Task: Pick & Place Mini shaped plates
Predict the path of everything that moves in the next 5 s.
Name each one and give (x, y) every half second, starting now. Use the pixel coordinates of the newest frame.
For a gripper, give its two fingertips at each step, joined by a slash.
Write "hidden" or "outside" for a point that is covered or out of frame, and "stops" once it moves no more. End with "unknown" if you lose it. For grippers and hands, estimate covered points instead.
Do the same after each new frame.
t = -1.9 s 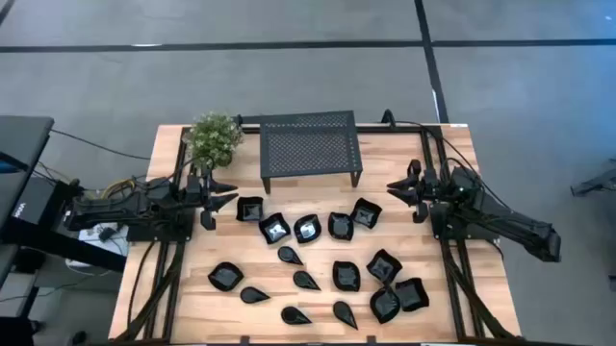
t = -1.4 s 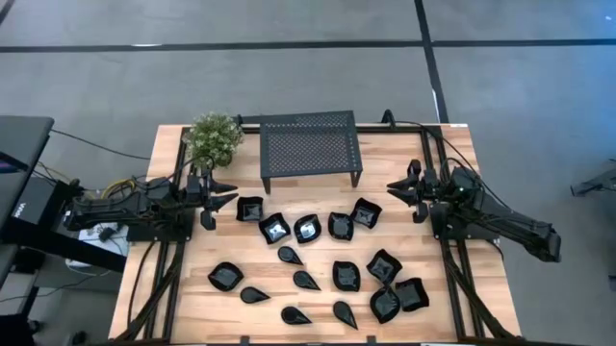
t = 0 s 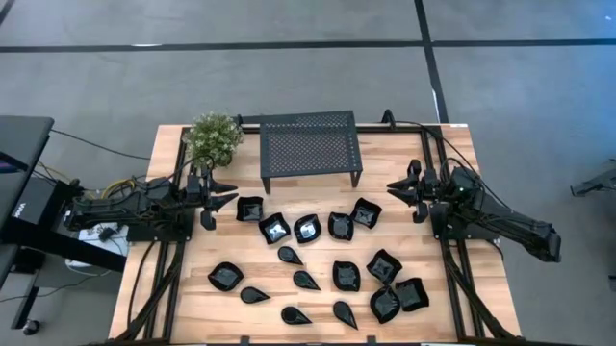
robot's left gripper: (238, 189)/(239, 195) (238, 189)/(239, 195) (238, 189)/(239, 195) (238, 189)/(239, 195) (238, 189)/(239, 195) (236, 184)/(236, 190) (233, 181)/(233, 187) (237, 187)/(236, 193) (254, 191)/(253, 197) (284, 204)/(284, 210) (286, 214)/(286, 220)
robot's right gripper: (386, 189)/(385, 185) (386, 189)/(385, 185) (386, 189)/(385, 185) (386, 189)/(385, 185) (386, 189)/(385, 185) (386, 189)/(385, 185) (386, 189)/(385, 185) (387, 187)/(386, 183) (387, 185)/(387, 181) (397, 183)/(396, 178) (372, 204)/(370, 191)

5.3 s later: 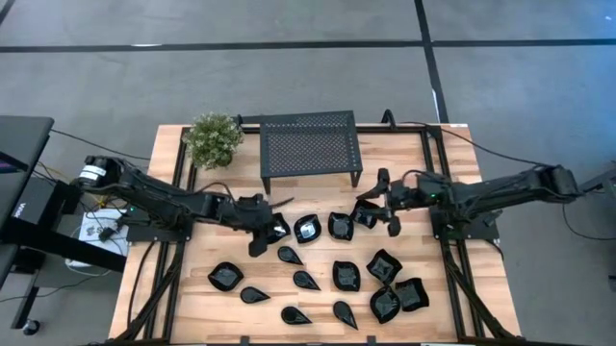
black square mini plate: (274, 228) (277, 228) (277, 226) (276, 224) (291, 221) (295, 195) (279, 155) (273, 145) stops
robot's left gripper: (279, 227)/(279, 233) (277, 234)/(278, 244) (276, 233)/(277, 242) (275, 232)/(276, 238) (282, 238)/(282, 238) (296, 212)/(296, 212) (272, 165)/(272, 165) (272, 157)/(272, 158) (275, 150)/(276, 155) (283, 191)/(283, 199) (269, 221)/(268, 227)
robot's right gripper: (357, 211)/(355, 199) (350, 212)/(348, 202) (349, 209)/(347, 198) (348, 209)/(347, 198) (348, 209)/(347, 198) (348, 209)/(347, 199) (348, 209)/(347, 199) (348, 208)/(347, 199) (348, 208)/(347, 199) (347, 215)/(345, 204) (331, 226)/(332, 216)

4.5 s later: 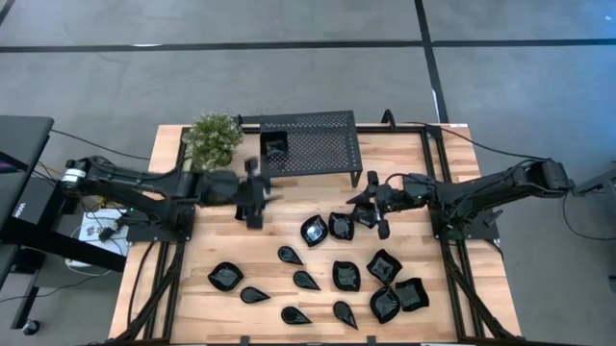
black square mini plate: (249, 209) (249, 209) (250, 207) (251, 204) (251, 204) (251, 200) (269, 195) (280, 176) (270, 136) stops
robot's left gripper: (283, 191)/(283, 199) (269, 221)/(268, 227) (245, 221)/(246, 227) (249, 216)/(250, 221) (251, 211)/(251, 217) (249, 210)/(249, 214) (272, 220)/(272, 220) (280, 181)/(280, 181) (273, 150)/(273, 150) (269, 150)/(269, 151) (285, 159)/(286, 166)
robot's right gripper: (347, 215)/(345, 204) (331, 226)/(332, 216) (330, 225)/(332, 215) stops

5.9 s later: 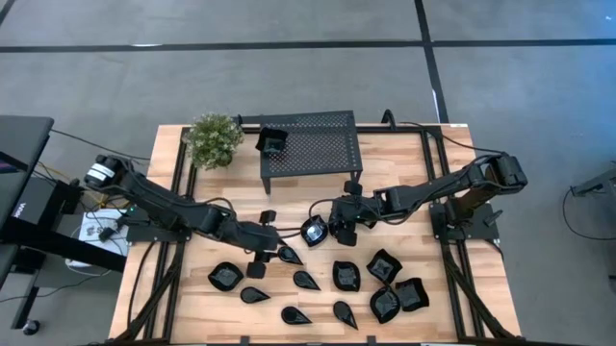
black square mini plate: (366, 212) (366, 212) (366, 212) (366, 212) (366, 212) (339, 223) (314, 234) (311, 237) (311, 237) (312, 236) (312, 212)
robot's left gripper: (287, 245)/(285, 254) (290, 236)/(289, 244) (290, 236)/(290, 243) (291, 236)/(291, 243) (292, 236)/(291, 243) (301, 242)/(298, 251) (304, 246)/(300, 255) (305, 243)/(303, 247) (304, 246)/(304, 246) (304, 245)/(304, 246) (310, 230)/(310, 230)
robot's right gripper: (329, 218)/(331, 210) (348, 227)/(350, 219) (365, 228)/(369, 220) (361, 226)/(365, 219) (365, 223)/(365, 223) (345, 232)/(345, 232) (323, 244)/(323, 244) (324, 246)/(323, 245) (322, 242)/(322, 241) (320, 241)/(316, 233) (345, 230)/(341, 219)

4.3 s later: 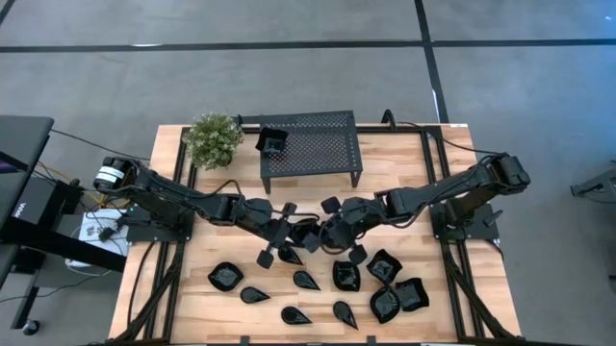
black square mini plate: (312, 237) (313, 234) (311, 180) (275, 144) stops
robot's left gripper: (304, 246)/(304, 246) (305, 244)/(305, 244) (308, 189)/(308, 189) (266, 147)/(266, 147) (271, 150)/(271, 151) (280, 162)/(279, 167) (282, 210)/(280, 215) (280, 214)/(278, 219) (281, 214)/(280, 219) (282, 213)/(280, 219) (283, 218)/(281, 223)
robot's right gripper: (320, 243)/(319, 240) (324, 232)/(319, 222) (363, 221)/(360, 211) (359, 197)/(360, 188) (357, 201)/(356, 192) (346, 202)/(346, 193) (339, 232)/(339, 224) (370, 275)/(372, 267) (381, 283)/(384, 276) (382, 278)/(384, 272) (374, 277)/(374, 276)

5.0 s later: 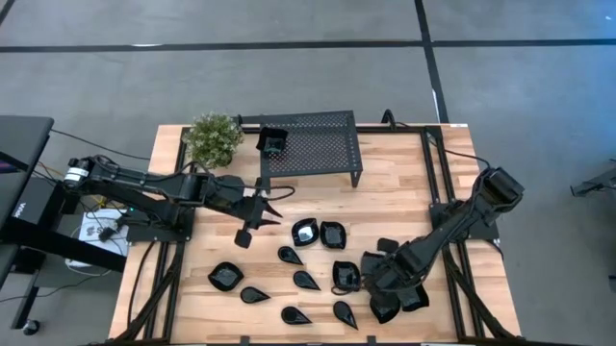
black square mini plate: (374, 265) (339, 246) (311, 230) (312, 227) (310, 222) (309, 221) (309, 220) (310, 190) (282, 146) (270, 137) (272, 138)
robot's left gripper: (283, 218)/(281, 223) (300, 237)/(297, 242) (312, 233)/(307, 242) (312, 228)/(309, 236) (311, 231)/(309, 236) (310, 233)/(309, 235) (309, 233)/(309, 234) (318, 213)/(318, 213) (281, 141)/(281, 142) (278, 151)/(278, 152) (277, 144)/(277, 148)
robot's right gripper: (374, 277)/(374, 276) (339, 254)/(339, 253) (330, 239)/(330, 239) (325, 237)/(324, 237) (324, 231)/(323, 231) (321, 232)/(321, 231) (319, 235)/(315, 229) (356, 211)/(356, 199) (367, 203)/(370, 195) (360, 202)/(362, 194) (360, 202)/(362, 194)

